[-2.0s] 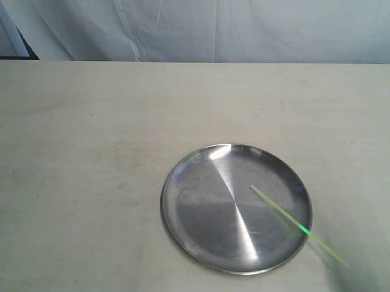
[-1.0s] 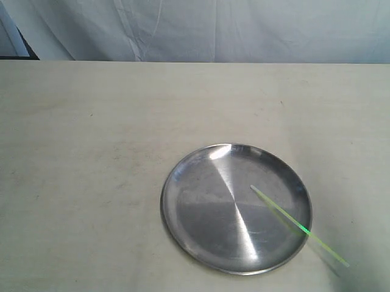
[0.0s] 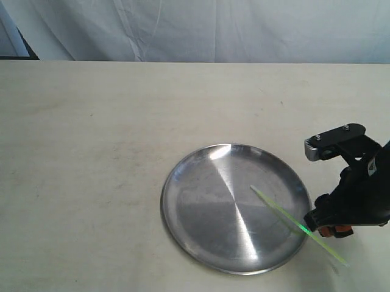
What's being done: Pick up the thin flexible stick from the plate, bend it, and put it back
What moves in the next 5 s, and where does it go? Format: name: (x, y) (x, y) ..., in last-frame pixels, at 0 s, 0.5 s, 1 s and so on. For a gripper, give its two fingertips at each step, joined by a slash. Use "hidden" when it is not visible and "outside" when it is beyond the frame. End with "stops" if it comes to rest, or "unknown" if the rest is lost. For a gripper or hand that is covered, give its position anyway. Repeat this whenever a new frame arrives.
thin green glow stick: (300, 226) (300, 226) (301, 220) (300, 191) (268, 163) (247, 151) (217, 156) (136, 178) (77, 185) (78, 185) (84, 173)
robot's left gripper: outside outside outside outside outside (69, 112)/(75, 88) (110, 121)/(101, 80) (109, 116)/(98, 74) (117, 123)/(117, 122) (119, 120)/(119, 119) (122, 142)/(122, 141)
robot's right gripper: (320, 231)/(353, 216) (309, 260)/(337, 240) (320, 252)/(322, 251) (319, 222)/(321, 221) (282, 214)/(283, 213) (241, 208)/(243, 207) (215, 211)/(217, 210) (119, 235)/(121, 234) (78, 240)/(80, 238) (80, 242)/(86, 238) (107, 178)/(109, 178)

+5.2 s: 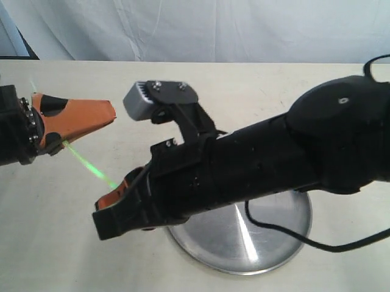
thin green glow stick: (87, 165) (100, 175) (133, 185) (133, 168) (145, 155) (148, 144) (156, 139) (164, 136) (148, 136) (164, 124) (165, 132)
robot's left gripper: (115, 109)/(115, 108) (144, 125)/(144, 125) (174, 151)/(175, 151) (178, 112)/(179, 112) (198, 101)/(199, 101) (181, 101)/(182, 101) (205, 73)/(206, 73) (205, 104)/(206, 104) (197, 83)/(198, 83) (204, 47)/(204, 46) (205, 93)/(206, 92)
robot's right gripper: (104, 206)/(106, 205) (82, 205)/(83, 204) (151, 222)/(152, 221) (115, 222)/(117, 221) (158, 210)/(159, 209) (118, 181)/(119, 181) (143, 214)/(144, 213) (169, 150)/(171, 149) (106, 216)/(107, 215) (150, 170)/(151, 169) (174, 138)/(175, 138)

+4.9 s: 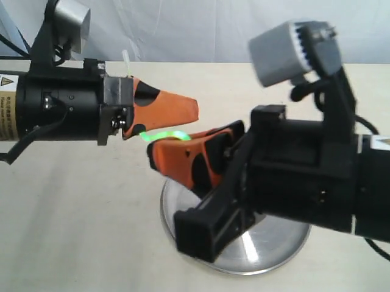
thin green glow stick: (165, 134) (166, 125) (167, 129) (179, 130) (180, 139) (157, 147) (171, 145) (248, 157) (249, 180) (246, 195) (243, 208)
robot's left gripper: (199, 110)/(200, 110) (210, 49)/(210, 48) (191, 48)/(195, 30) (191, 60)/(192, 59) (192, 45)/(192, 44) (191, 119)/(192, 118) (186, 76)/(186, 76) outside outside stops
robot's right gripper: (154, 150)/(155, 149) (161, 184)/(162, 184) (171, 193)/(173, 192) (181, 179)/(182, 179) (184, 177)/(185, 176) (169, 150)/(170, 149) (147, 213)/(149, 212) (248, 192)/(249, 191) (277, 213)/(278, 212) (269, 195)/(288, 187) (317, 135)/(317, 135)

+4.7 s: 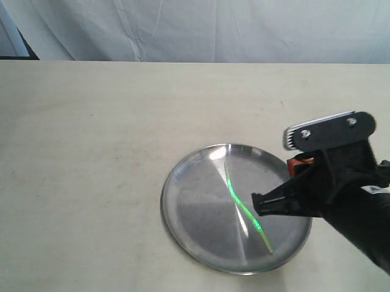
robot's right gripper: (290, 167)/(290, 167) (324, 129)/(324, 129) (325, 110)/(325, 110) outside outside outside outside outside outside stops

